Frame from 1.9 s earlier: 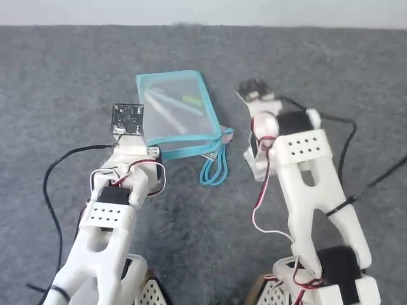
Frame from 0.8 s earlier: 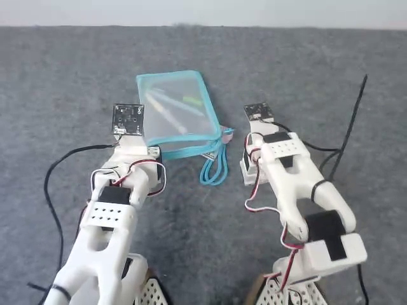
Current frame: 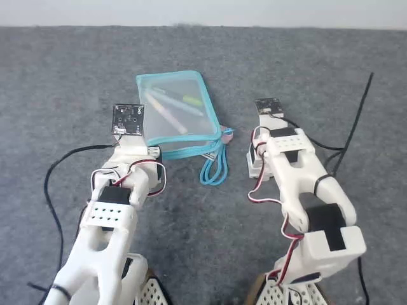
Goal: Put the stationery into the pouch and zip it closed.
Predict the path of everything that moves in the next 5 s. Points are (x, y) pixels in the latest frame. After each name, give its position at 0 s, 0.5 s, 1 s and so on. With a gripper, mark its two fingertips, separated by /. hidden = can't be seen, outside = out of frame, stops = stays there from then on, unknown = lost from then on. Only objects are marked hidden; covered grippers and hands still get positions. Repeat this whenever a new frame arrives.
blue mesh zipper pouch: (179, 114) (179, 114) (179, 114) (180, 114) (172, 110) (172, 112) (166, 116) (136, 115) (138, 114) stops
green and white glue stick: hidden (271, 144) (216, 164) hidden hidden hidden (149, 106) (120, 105) stops
pink eraser: (221, 131) (221, 131) (221, 131) hidden (221, 131) (220, 130) (218, 129) (213, 128) hidden hidden hidden
pale pink pen: (166, 113) (166, 113) (166, 113) (167, 113) (161, 111) (165, 110) (163, 110) (135, 109) (136, 108) stops
light blue pen: (176, 103) (176, 103) (176, 103) hidden (163, 100) (168, 101) (165, 102) (138, 102) (139, 102) stops
green-capped marker: (178, 97) (178, 97) (178, 97) hidden hidden hidden (166, 95) (139, 96) stops
left gripper: (144, 140)/(148, 140) (144, 140)/(148, 140) (144, 140)/(148, 140) (145, 140)/(149, 140) (145, 140)/(149, 140) (140, 139)/(144, 140) (127, 139)/(131, 139) (97, 138)/(101, 137) (99, 137)/(104, 136) (102, 137)/(106, 135) (103, 136)/(107, 135)
right gripper: (263, 151)/(273, 149) (266, 144)/(277, 140) (209, 165)/(218, 158) (182, 142)/(191, 135) (170, 121)/(180, 114) (198, 113)/(215, 105) (227, 113)/(249, 104) (215, 131)/(235, 119) (201, 139)/(218, 126) (207, 136)/(223, 126) (217, 137)/(234, 128)

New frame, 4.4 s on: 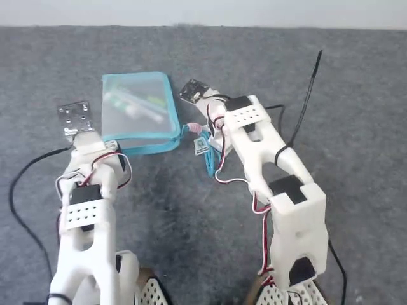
blue mesh zipper pouch: (140, 113) (141, 113) (141, 113) (142, 112) (142, 112) (142, 112) (142, 112) (148, 111) (179, 115) (196, 118) (188, 114)
green and white glue stick: (122, 105) (122, 105) (123, 104) (123, 104) (123, 104) (123, 104) (123, 104) (128, 105) (160, 106) (178, 106) (170, 104)
pink eraser: hidden hidden hidden (223, 144) (223, 144) (223, 144) (223, 143) hidden (221, 170) (216, 169) hidden
pale pink pen: (138, 107) (139, 107) (139, 106) (140, 106) (140, 106) (140, 106) (140, 106) (146, 105) (175, 105) (191, 107) (182, 103)
light blue pen: (140, 101) (140, 101) (141, 100) (141, 100) (141, 100) (141, 100) (141, 100) (146, 98) (176, 101) (193, 103) (182, 99)
green-capped marker: (141, 95) (142, 94) (142, 94) (142, 94) (142, 94) (142, 94) (142, 94) (146, 93) (173, 94) (191, 96) (181, 93)
left gripper: (102, 137)/(106, 135) (103, 136)/(107, 135) (104, 136)/(108, 135) (104, 136)/(109, 135) (104, 136)/(109, 135) (104, 136)/(109, 135) (104, 136)/(109, 135) (115, 137)/(119, 136) (144, 140)/(149, 140) (160, 141)/(165, 142) (159, 140)/(164, 141)
right gripper: (205, 136)/(221, 126) (215, 136)/(232, 127) (224, 137)/(242, 129) (231, 138)/(248, 131) (226, 140)/(240, 133) (220, 142)/(232, 135) (217, 143)/(226, 137) (227, 138)/(236, 133) (222, 156)/(230, 149) (207, 165)/(215, 158) (196, 140)/(205, 134)

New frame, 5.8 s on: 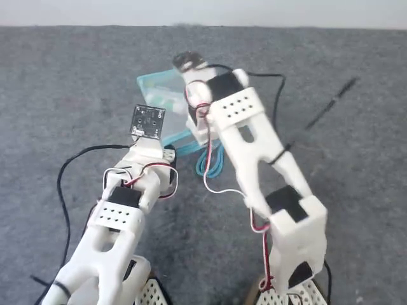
blue mesh zipper pouch: (181, 111) (193, 119) (179, 127) (173, 131) (175, 131) (178, 130) (190, 135) (215, 144) (223, 146) (215, 140) (210, 137)
green and white glue stick: (164, 103) (176, 107) (165, 115) (160, 119) (162, 118) (164, 118) (179, 123) (210, 132) (218, 132) (208, 126) (204, 124)
pink eraser: hidden (195, 128) (182, 134) (177, 136) (179, 136) (182, 135) (191, 141) (206, 151) (209, 152) (204, 149) (200, 146)
pale pink pen: (174, 100) (193, 112) (181, 120) (176, 123) (178, 123) (180, 123) (194, 127) (223, 138) (229, 138) (221, 131) (216, 129)
light blue pen: (174, 95) (193, 105) (182, 114) (178, 118) (180, 117) (182, 117) (197, 123) (228, 134) (236, 135) (227, 128) (222, 126)
green-capped marker: (173, 91) (190, 97) (180, 107) (176, 111) (178, 111) (180, 111) (196, 117) (230, 128) (240, 128) (230, 121) (224, 119)
left gripper: (158, 140)/(163, 140) (153, 140)/(158, 140) (134, 141)/(138, 141) (126, 142)/(131, 142) (130, 143)/(134, 143) (135, 143)/(139, 144) (142, 144)/(146, 145) (156, 146)/(161, 147) (162, 146)/(166, 147) (158, 145)/(162, 147) (155, 144)/(159, 146)
right gripper: (188, 116)/(207, 108) (225, 112)/(248, 104) (216, 152)/(237, 140) (209, 174)/(226, 160) (207, 174)/(220, 163) (212, 169)/(218, 163) (209, 180)/(214, 175) (197, 199)/(201, 192) (192, 210)/(201, 184) (199, 209)/(224, 162) (209, 190)/(242, 150)

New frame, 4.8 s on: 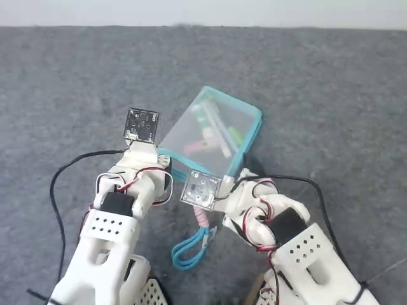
blue mesh zipper pouch: (211, 139) (209, 134) (210, 132) (210, 129) (209, 118) (208, 123) (207, 128) (207, 133) (211, 132) (217, 131) (227, 128)
left gripper: (155, 144)/(159, 146) (155, 144)/(160, 146) (156, 143)/(161, 144) (157, 142)/(162, 143) (130, 140)/(169, 146) (146, 145)/(176, 151) (161, 150)/(183, 157) (176, 156)/(190, 162) (161, 153)/(169, 156) (153, 152)/(158, 153) (158, 153)/(163, 154)
right gripper: (212, 193)/(247, 155) (205, 184)/(234, 142) (208, 172)/(225, 147) (211, 159)/(217, 152) (214, 137)/(219, 133) (211, 141)/(215, 136) (208, 144)/(212, 140) (204, 147)/(209, 143) (210, 151)/(215, 147) (219, 152)/(224, 147) (234, 148)/(239, 144)

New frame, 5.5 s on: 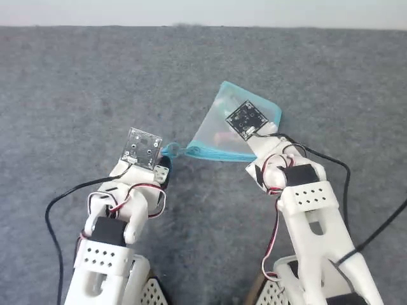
blue mesh zipper pouch: (237, 126) (253, 126) (254, 131) (254, 135) stops
green and white glue stick: (229, 116) (245, 116) (245, 119) (246, 122) stops
pink eraser: (230, 137) (246, 135) (246, 141) (246, 148) (246, 151) stops
left gripper: (162, 154)/(167, 156) (150, 148)/(189, 158) (148, 148)/(189, 158) (147, 147)/(189, 158) (145, 147)/(189, 158) (145, 146)/(189, 157) (146, 137)/(188, 148) (146, 156)/(188, 167) (147, 182)/(187, 194) (148, 191)/(187, 202) (148, 191)/(187, 202)
right gripper: (248, 145)/(253, 141) (256, 145)/(263, 140) (254, 146)/(277, 137) (252, 147)/(291, 133) (260, 152)/(309, 137) (282, 163)/(333, 150) (286, 178)/(337, 169) (287, 185)/(329, 182) (285, 199)/(319, 195) (284, 208)/(317, 203) (284, 208)/(317, 203)

